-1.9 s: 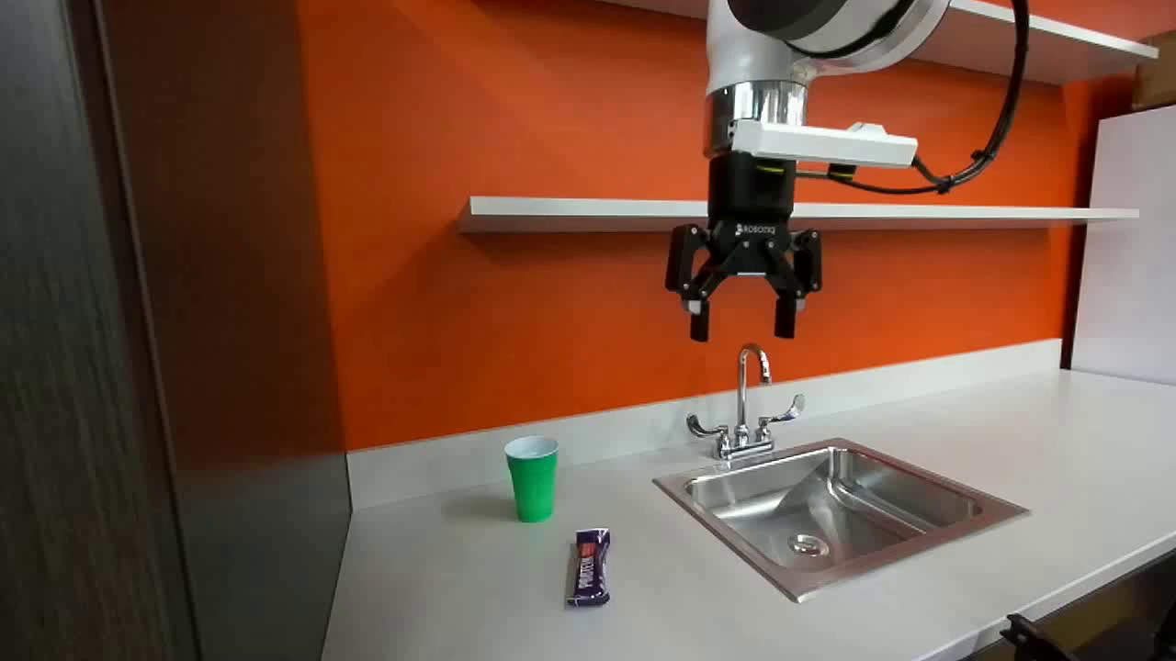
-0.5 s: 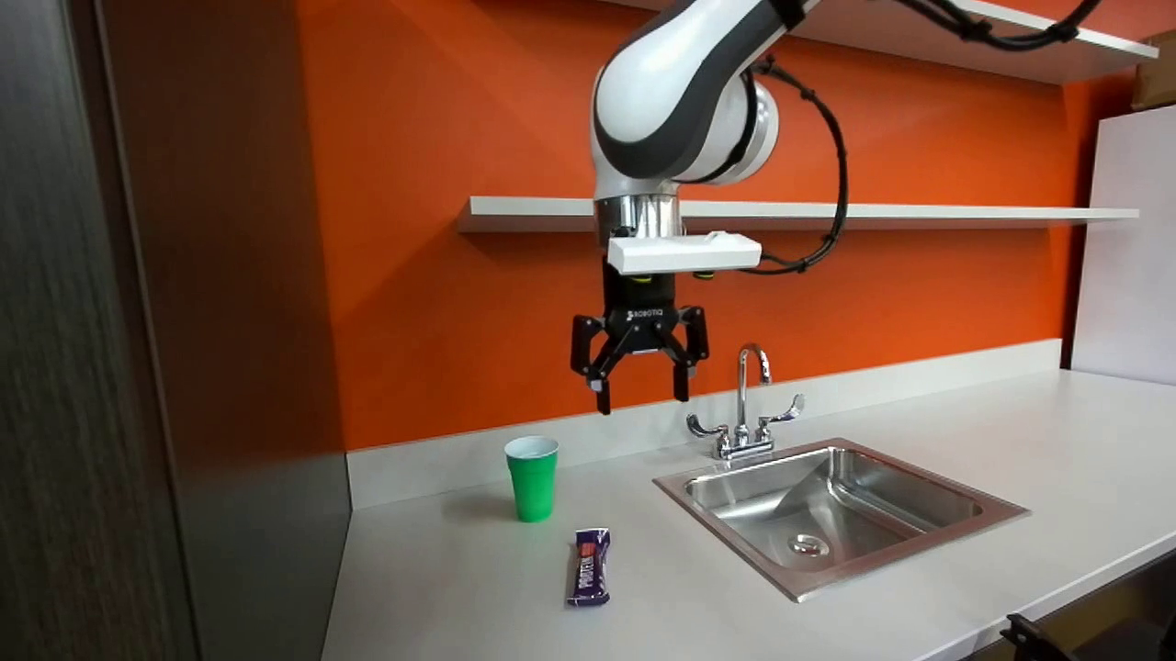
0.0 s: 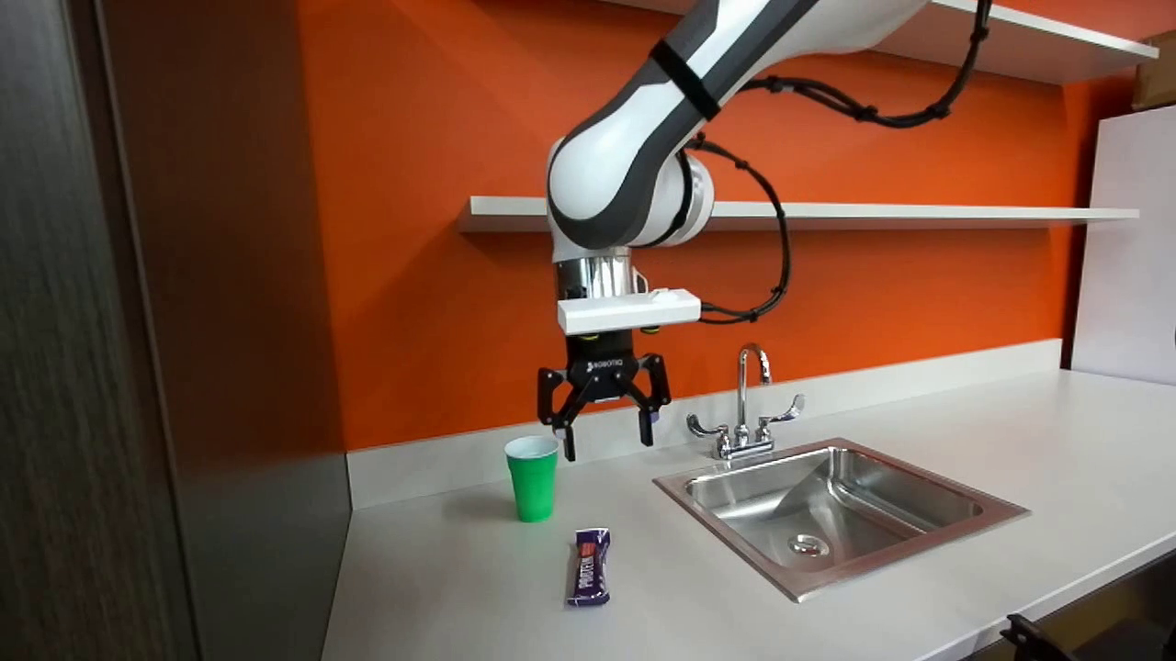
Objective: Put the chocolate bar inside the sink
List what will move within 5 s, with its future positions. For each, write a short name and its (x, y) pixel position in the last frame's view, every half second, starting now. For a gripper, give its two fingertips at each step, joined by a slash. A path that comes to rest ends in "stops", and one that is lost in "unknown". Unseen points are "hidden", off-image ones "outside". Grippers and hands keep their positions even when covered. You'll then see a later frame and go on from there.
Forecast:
gripper: (644, 441)/(575, 456) (610, 489)/(540, 502) (599, 513)/(531, 523) (607, 526)/(540, 534) (615, 540)/(550, 548) (622, 549)/(558, 556) (625, 554)/(561, 562) (626, 557)/(562, 564) (627, 559)/(563, 567) (622, 568)/(570, 574) (607, 573)/(583, 575)

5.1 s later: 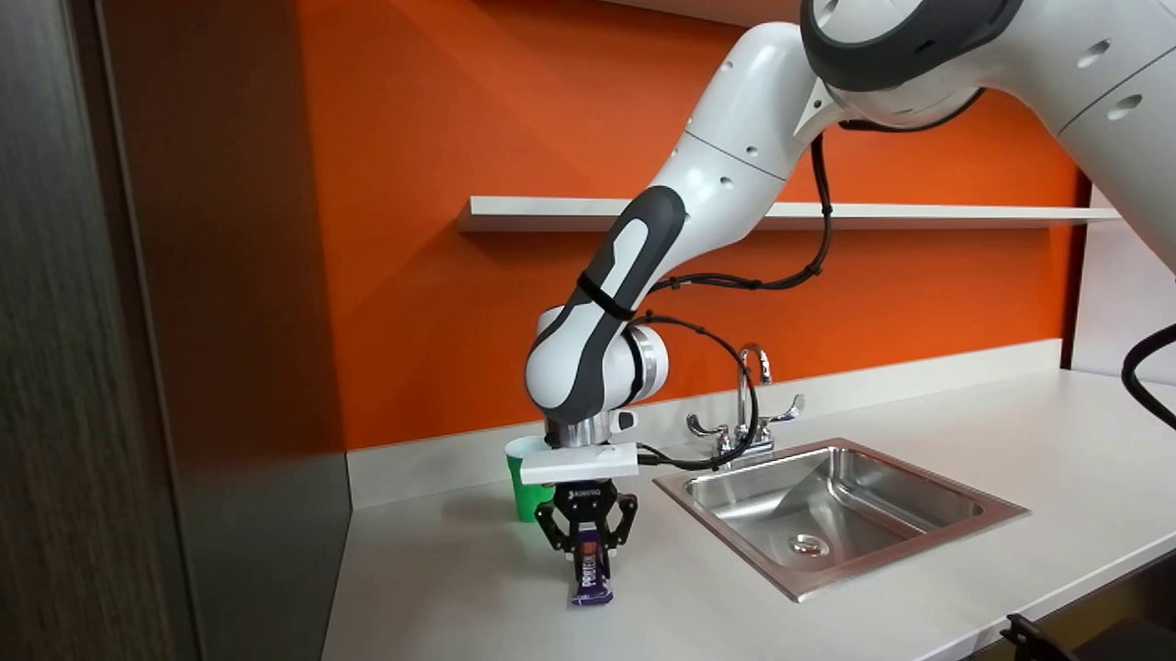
purple chocolate bar: (590, 566) (593, 535) (597, 504) (645, 486) (711, 484) (763, 491) (782, 505) (782, 532) (780, 550) stops
gripper: (607, 573)/(583, 575) (604, 551)/(582, 553) (605, 509)/(585, 510) (657, 491)/(637, 491) (726, 493)/(706, 491) (779, 495)/(760, 492) (797, 509)/(778, 505) (792, 539)/(774, 535) (790, 561)/(772, 556) (795, 567)/(767, 559) (804, 549)/(754, 534)

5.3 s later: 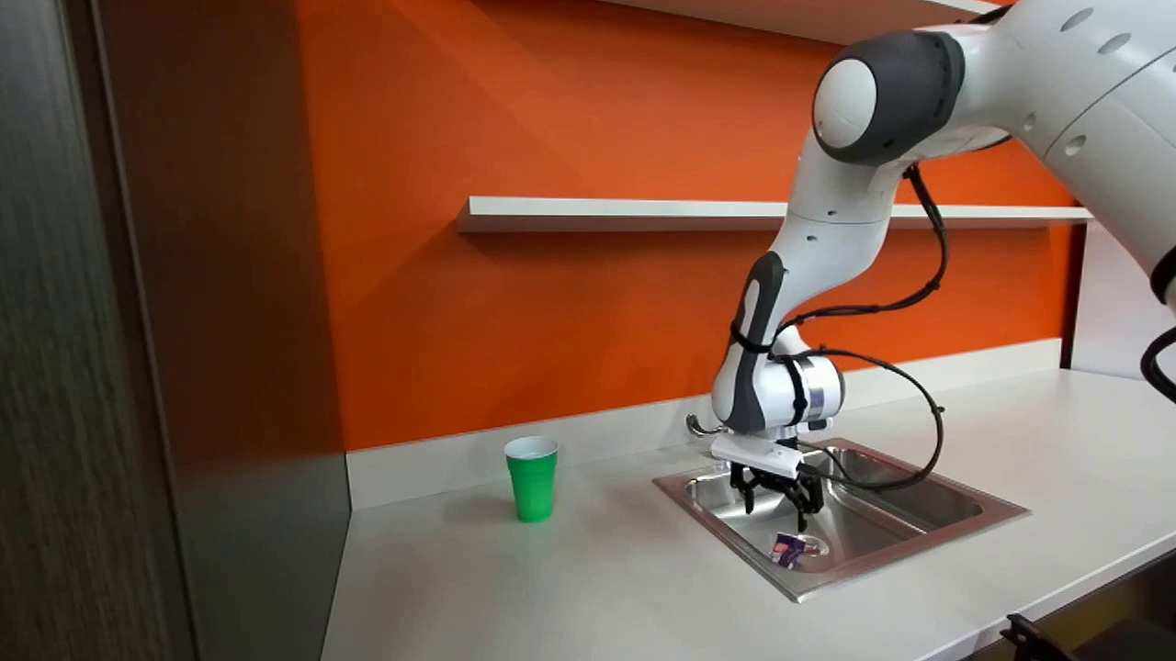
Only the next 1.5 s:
gripper: (803, 529)/(753, 514) (803, 503)/(748, 490) (816, 485)/(754, 484) (829, 486)/(760, 496)

